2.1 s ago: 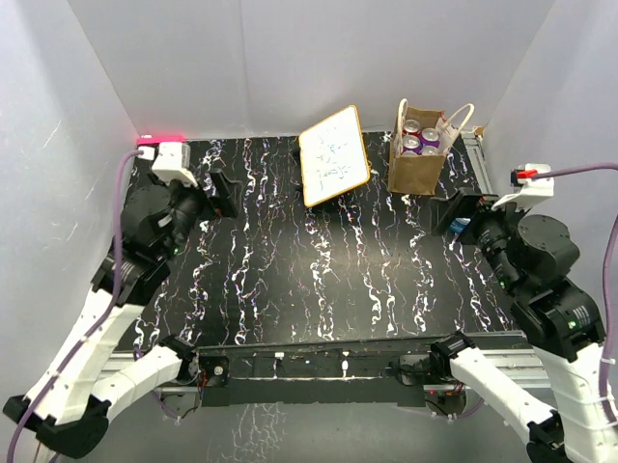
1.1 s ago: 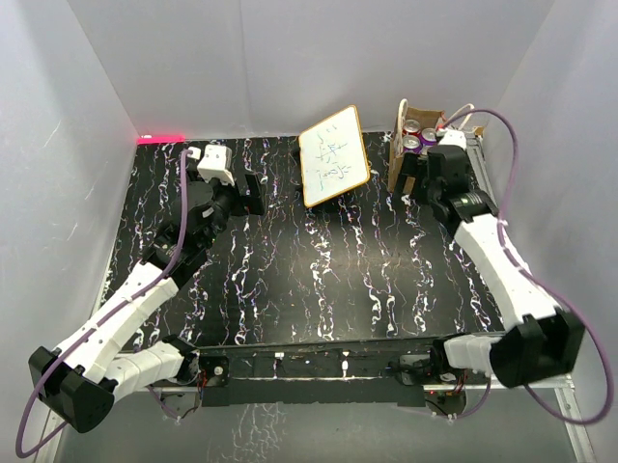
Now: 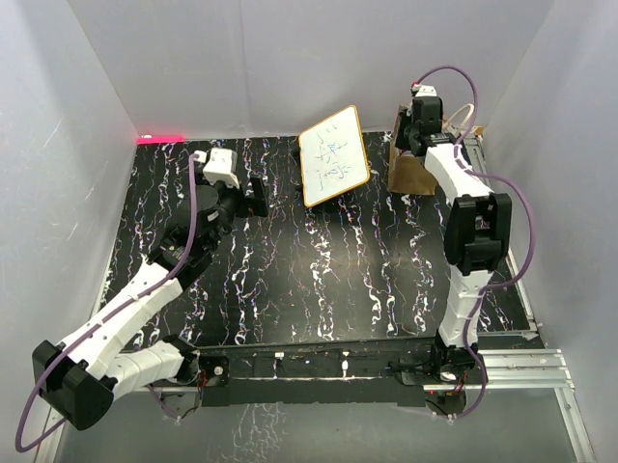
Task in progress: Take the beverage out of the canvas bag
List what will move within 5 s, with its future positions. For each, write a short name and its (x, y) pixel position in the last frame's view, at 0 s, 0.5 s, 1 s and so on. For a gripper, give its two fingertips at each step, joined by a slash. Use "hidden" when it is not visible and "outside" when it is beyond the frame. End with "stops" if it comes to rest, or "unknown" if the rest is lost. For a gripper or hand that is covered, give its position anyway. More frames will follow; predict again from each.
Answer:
brown canvas bag: (419, 155) (405, 185) (399, 218) (385, 249) (361, 270) (351, 273) stops
purple soda can: hidden (398, 180) (397, 208) hidden hidden hidden (339, 268) stops
red cola can: hidden (388, 173) (386, 199) (379, 222) hidden hidden hidden (341, 247) stops
silver-topped soda can: (408, 159) hidden hidden hidden (353, 287) (340, 289) stops
robot's left gripper: (232, 179)/(269, 184) (238, 184)/(274, 189) (242, 187)/(278, 192) (242, 189)/(278, 194) (237, 190)/(273, 193) (234, 189)/(271, 191) (254, 199)/(287, 202) (303, 231)/(322, 238) (312, 249)/(328, 255) (310, 254)/(312, 255) (307, 253)/(308, 254)
robot's right gripper: (398, 139)/(401, 140) (403, 179)/(405, 179) (399, 217)/(401, 217) (363, 255)/(365, 255) (304, 272)/(307, 271) (294, 267)/(317, 257) (327, 256)/(355, 247) (347, 258)/(378, 253) (352, 257)/(385, 257) (356, 248)/(387, 251) (353, 250)/(384, 251)

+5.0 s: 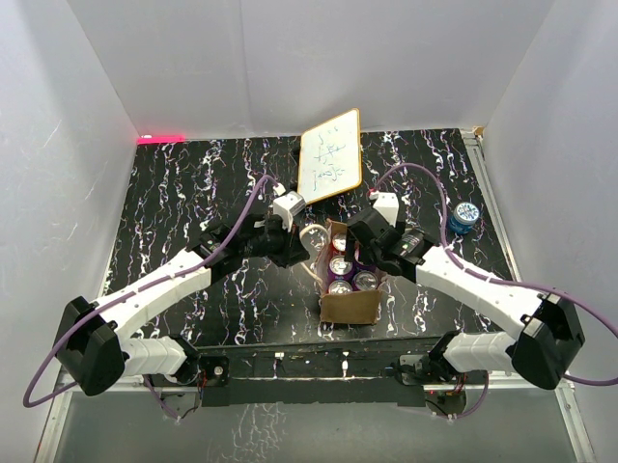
purple soda can: (363, 267) hidden hidden hidden (358, 249) (358, 223) (379, 185) (426, 224) (421, 220) stops
robot's right gripper: (352, 250)/(383, 252) (352, 254)/(380, 255) (351, 261)/(377, 260) (353, 256)/(378, 254) (350, 242)/(376, 240) (344, 214)/(370, 213) (385, 174)/(417, 176) (424, 194)/(450, 200) (416, 207)/(440, 213) (411, 207)/(435, 212) (409, 207)/(433, 212)

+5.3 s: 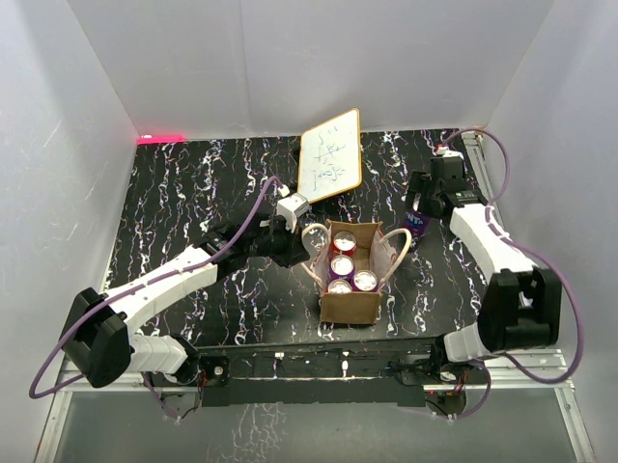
purple soda can: (342, 269) (342, 269) (342, 269) (342, 269) (342, 269) (342, 269) hidden hidden (340, 264) (341, 255) (351, 233)
robot's right gripper: (410, 206)/(440, 212) (406, 198)/(437, 204) (376, 178)/(401, 183) (328, 237)/(354, 234) (328, 263)/(358, 256) (328, 271)/(358, 263) (328, 272)/(352, 266) (329, 271)/(353, 265) (328, 266)/(352, 260) (334, 251)/(360, 246) (344, 232)/(371, 227)

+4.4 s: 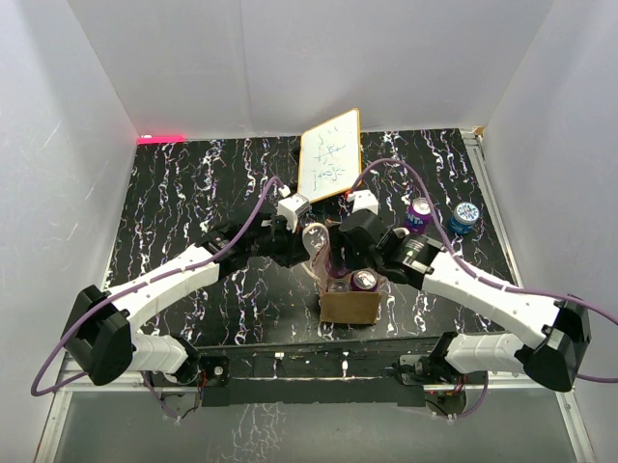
purple soda can: (339, 259) (349, 238) (361, 207) hidden hidden hidden (426, 249) stops
robot's right gripper: (332, 256)/(358, 251) (342, 238)/(369, 233) (363, 198)/(394, 194) (414, 183)/(445, 186) (432, 220)/(460, 226) (434, 229)/(461, 237) (420, 238)/(444, 246) (415, 237)/(439, 244) (411, 227)/(442, 234) (404, 205)/(436, 211) (366, 197)/(395, 195)

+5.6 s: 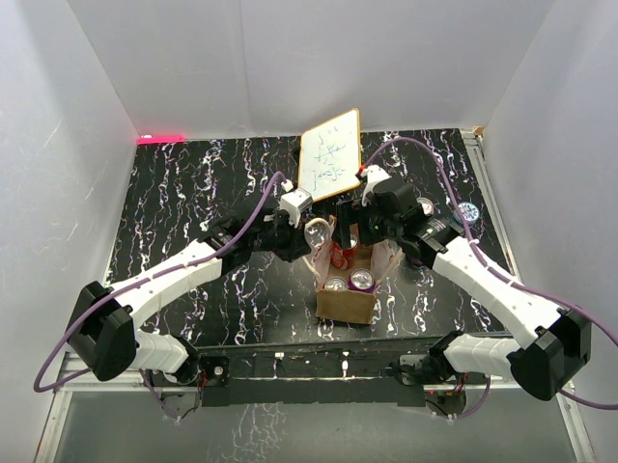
red cola can: (344, 250) (344, 250) (344, 250) (343, 250) (343, 251) (347, 244) (358, 229) (385, 229) (427, 241) (433, 267) hidden
robot's right gripper: (334, 236)/(363, 227) (336, 251)/(366, 243) (339, 246)/(371, 240) (331, 248)/(361, 242) (332, 252)/(355, 247) (333, 240)/(357, 235) (343, 226)/(368, 223) (380, 223)/(408, 222) (423, 235)/(451, 243) (428, 261)/(453, 276) (426, 275)/(446, 295)

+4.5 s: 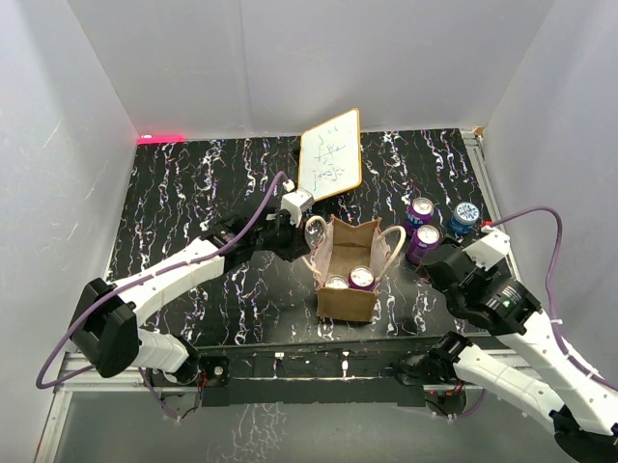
robot's right gripper: (428, 261)/(453, 276) (426, 275)/(446, 295) (419, 267)/(438, 286) (421, 266)/(440, 285) (422, 250)/(447, 276) (393, 208)/(428, 212) (327, 233)/(357, 227) (338, 256)/(369, 252) (345, 257)/(378, 253) (344, 268)/(371, 263) (347, 275)/(375, 270)

